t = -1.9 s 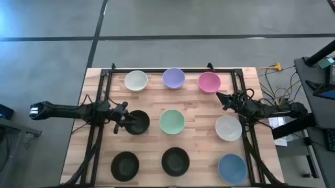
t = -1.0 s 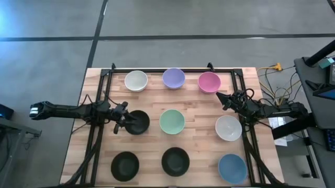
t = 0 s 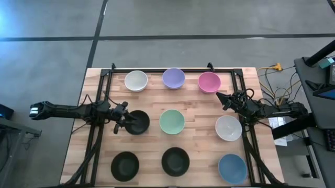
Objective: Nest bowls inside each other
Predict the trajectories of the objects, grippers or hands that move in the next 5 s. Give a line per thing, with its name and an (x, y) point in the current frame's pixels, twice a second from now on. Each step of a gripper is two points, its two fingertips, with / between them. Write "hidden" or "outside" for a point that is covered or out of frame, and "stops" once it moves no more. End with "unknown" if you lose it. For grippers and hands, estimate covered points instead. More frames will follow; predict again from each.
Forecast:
robot's left gripper: (137, 120)/(136, 124) (137, 120)/(136, 124) (137, 120)/(136, 124) (137, 120)/(136, 124) (137, 120)/(136, 124) (137, 120)/(136, 124) (137, 115)/(135, 118) (87, 66)/(84, 69) (154, 59)/(155, 62) (184, 73)/(186, 75) (165, 76)/(168, 78)
robot's right gripper: (216, 93)/(216, 92) (216, 93)/(216, 92) (216, 93)/(216, 92) (216, 93)/(216, 92) (216, 93)/(216, 92) (216, 92)/(216, 92) (219, 89)/(219, 89) (243, 75)/(241, 75) (231, 69)/(232, 68) (202, 88)/(203, 87) (211, 68)/(210, 68)

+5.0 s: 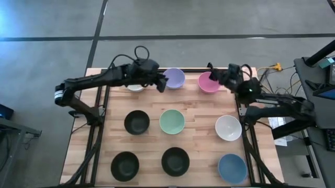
pink bowl: (209, 83) (209, 83) (209, 84) (209, 85) (207, 85) (186, 105) (166, 113) (168, 115) (170, 118) (171, 121) (171, 122)
robot's left gripper: (165, 76)/(168, 78) (151, 83)/(153, 85) (152, 84)/(155, 87) (153, 86)/(155, 88) (146, 87)/(148, 90) (140, 89)/(142, 92) (138, 91)/(139, 93) (136, 91)/(138, 94) (136, 93)/(137, 96) stops
robot's right gripper: (211, 68)/(210, 68) (194, 81)/(194, 80) (202, 91)/(206, 86) (204, 97)/(206, 94) (199, 92)/(199, 92) (187, 118)/(187, 118) (170, 127)/(170, 127) (172, 130)/(172, 130) (176, 132)/(176, 132) (177, 133)/(177, 133) (177, 135)/(177, 134)

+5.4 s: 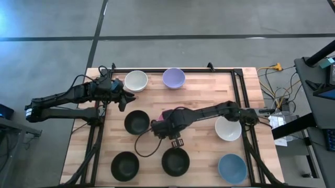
white bowl: (136, 81) (136, 81) (136, 81) (136, 81) (136, 81) (136, 81) (137, 82) (139, 87) (159, 109) (162, 116) (167, 115)
robot's left gripper: (134, 94)/(136, 97) (134, 94)/(136, 97) (131, 95)/(132, 97) (140, 93)/(142, 96) (139, 86)/(142, 88) (141, 88)/(144, 90) (141, 90)/(142, 90) (143, 93)/(143, 93) (157, 119)/(157, 119) (161, 133)/(161, 133) (164, 128)/(164, 128)
robot's right gripper: (170, 134)/(169, 130) (167, 130)/(167, 130) (153, 110)/(153, 110) (180, 90)/(180, 90) (183, 98)/(183, 98) (190, 103)/(190, 103) (199, 103)/(199, 103) (202, 103)/(202, 103) (201, 94)/(201, 94) (206, 84)/(206, 84) (227, 91)/(226, 91)

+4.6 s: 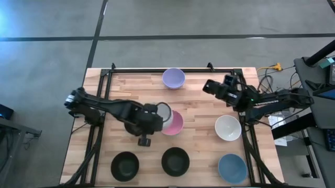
white bowl: (162, 116) (169, 115) (171, 117) (172, 119) (171, 121) stops
robot's left gripper: (157, 129)/(157, 129) (165, 127)/(165, 127) (166, 129)/(166, 129) (167, 131)/(167, 131) (165, 133)/(165, 133) (168, 129)/(166, 134) (172, 135)/(172, 135) (174, 132)/(174, 132) (174, 133)/(174, 133) (170, 124)/(170, 124) (162, 107)/(162, 107)
robot's right gripper: (210, 84)/(210, 84) (227, 94)/(227, 93) (223, 100)/(223, 100) (222, 101)/(222, 101) (223, 104)/(222, 104) (223, 107)/(223, 106) (223, 107)/(222, 107) (222, 107)/(222, 107) (221, 108)/(221, 107) (220, 110)/(220, 110) (208, 113)/(208, 113)

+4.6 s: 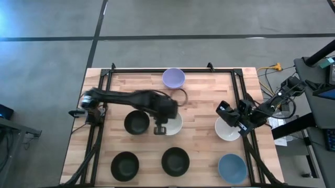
purple bowl: (174, 78) (174, 78) (174, 78) (174, 78) (174, 78) (175, 81) (171, 95) (166, 120) (165, 123) (168, 121) (168, 121)
robot's left gripper: (168, 119)/(168, 119) (164, 104)/(164, 104) (155, 93)/(155, 93) (148, 94)/(148, 94) (130, 91)/(130, 91) (120, 90)/(120, 90) (115, 92)/(115, 92) (121, 95)/(121, 95) (123, 95)/(123, 95) (125, 96)/(125, 96) (127, 98)/(127, 98)
robot's right gripper: (218, 112)/(218, 112) (203, 113)/(203, 113) (187, 84)/(187, 84) (178, 87)/(178, 82) (175, 88)/(175, 83) (175, 84)/(175, 84) (173, 106)/(173, 106) (161, 135)/(161, 135) (161, 141)/(161, 141) (169, 134)/(169, 134) (170, 133)/(170, 133)

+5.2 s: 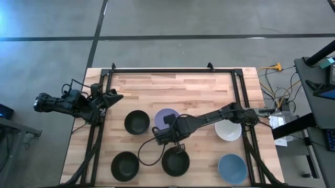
robot's left gripper: (127, 98)/(127, 98) (127, 98)/(127, 98) (127, 99)/(127, 99) (128, 99)/(128, 99) (128, 99)/(128, 99) (127, 99)/(127, 99) (125, 100)/(125, 100) (124, 100)/(124, 100) (126, 108)/(126, 108) (122, 113)/(122, 113) (131, 115)/(132, 115)
robot's right gripper: (170, 134)/(170, 134) (174, 134)/(174, 134) (171, 136)/(171, 132) (168, 133)/(168, 133) (168, 134)/(168, 134) (161, 116)/(161, 116) (166, 105)/(166, 105) (168, 108)/(168, 108) (167, 107)/(167, 107) (190, 108)/(190, 108) (199, 112)/(199, 112)

